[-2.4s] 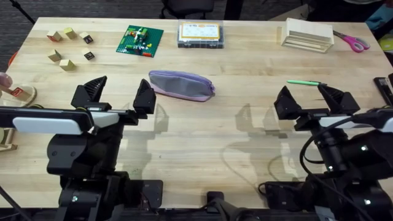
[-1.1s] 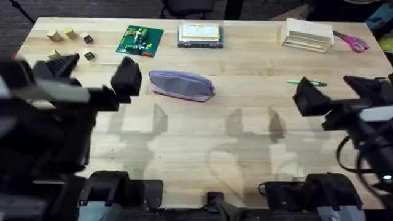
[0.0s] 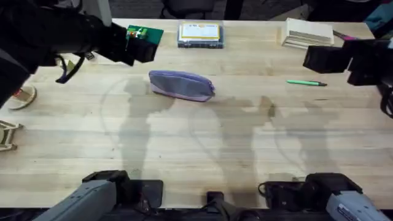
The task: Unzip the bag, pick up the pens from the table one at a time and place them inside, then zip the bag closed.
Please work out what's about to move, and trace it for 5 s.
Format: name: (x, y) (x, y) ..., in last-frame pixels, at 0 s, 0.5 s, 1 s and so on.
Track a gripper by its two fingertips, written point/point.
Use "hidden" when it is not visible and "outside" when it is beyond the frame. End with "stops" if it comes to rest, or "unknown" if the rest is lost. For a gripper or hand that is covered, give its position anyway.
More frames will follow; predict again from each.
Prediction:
robot's left gripper: (117, 29)/(149, 44) (121, 31)/(142, 56) (130, 36)/(146, 62) (136, 42)/(146, 74) (138, 42)/(147, 75) (144, 56)/(150, 83) (155, 62)/(160, 87) (160, 75)/(160, 75) stops
robot's right gripper: (312, 50)/(354, 49) (310, 55)/(352, 54) (310, 57)/(351, 56) (310, 57)/(351, 56) (310, 57)/(351, 56) (310, 57)/(351, 56) (310, 57)/(351, 56) (310, 57)/(351, 56) (296, 56)/(329, 63) (258, 78)/(285, 69) (239, 92)/(261, 72)

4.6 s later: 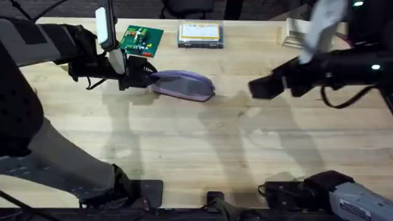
robot's right gripper: (251, 82)/(278, 69) (239, 92)/(261, 72) (231, 88)/(251, 66) (220, 87)/(235, 66) (210, 93)/(223, 74) (205, 97)/(215, 81) (208, 87)/(209, 87) (209, 82)/(209, 82) (212, 81)/(212, 81) (212, 73)/(212, 73) (201, 69)/(201, 69)

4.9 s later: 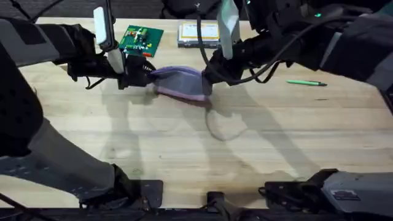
robot's left gripper: (159, 73)/(159, 73) (159, 73)/(159, 73) (159, 73)/(159, 73) (159, 73)/(159, 73) (158, 73)/(158, 73) (156, 72)/(156, 72) (156, 72)/(156, 72) (153, 56)/(159, 82) (140, 50)/(148, 77) stops
robot's right gripper: (202, 71)/(202, 71) (193, 70)/(193, 70) (183, 69)/(183, 69) (173, 67)/(173, 67) (155, 67)/(155, 66) (145, 76)/(156, 51) (165, 76)/(178, 51) (171, 70)/(186, 42) (180, 60)/(180, 60) (175, 66)/(176, 66) (176, 75)/(176, 75)

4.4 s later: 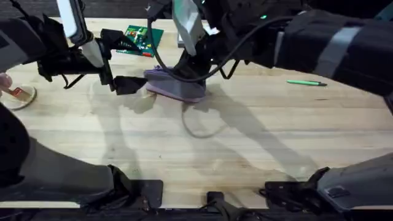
robot's right gripper: (176, 65)/(176, 64) (176, 72)/(176, 72) (173, 78)/(174, 76) (169, 89)/(180, 67) (175, 80)/(188, 56) (250, 66)/(269, 47) (299, 66)/(324, 45) (311, 72)/(328, 44) (307, 86)/(314, 62) (299, 93)/(303, 72) (296, 96)/(299, 77)

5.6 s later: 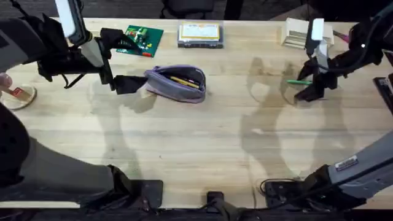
green pen: (306, 83) (308, 92) (302, 93) (250, 84) (209, 78) (194, 75) (188, 81) (185, 82) (182, 83) stops
robot's left gripper: (140, 48)/(149, 75) (140, 48)/(149, 75) (140, 48)/(149, 75) (140, 48)/(149, 75) (140, 48)/(149, 75) (140, 48)/(149, 75) (140, 48)/(149, 75) (140, 48)/(149, 75) (140, 48)/(149, 75) (133, 50)/(143, 77) (131, 58)/(141, 80)
robot's right gripper: (295, 95)/(297, 80) (297, 87)/(297, 87) (287, 88)/(287, 88) (235, 73)/(235, 73) (192, 77)/(192, 76) (178, 66)/(178, 66) (170, 74)/(170, 74) (163, 83)/(166, 67) (163, 87)/(167, 63) (156, 75)/(171, 56) (148, 55)/(176, 52)

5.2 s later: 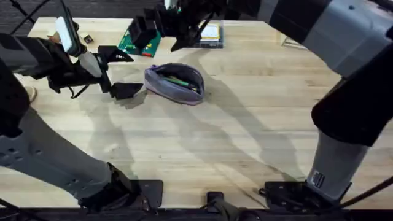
robot's left gripper: (134, 59)/(143, 81) (135, 60)/(144, 82) (135, 60)/(144, 81) (135, 60)/(144, 81) (135, 60)/(144, 81) (135, 59)/(144, 81) (142, 56)/(151, 78) (147, 58)/(154, 80) (152, 70)/(152, 70) stops
robot's right gripper: (141, 45)/(171, 46) (141, 55)/(168, 58) (142, 61)/(168, 66) (147, 66)/(153, 67) (149, 67)/(149, 67) (148, 65)/(148, 65) (147, 60)/(147, 60) (146, 61)/(146, 61) (147, 61)/(147, 61) (166, 61)/(166, 61) (185, 63)/(185, 63)

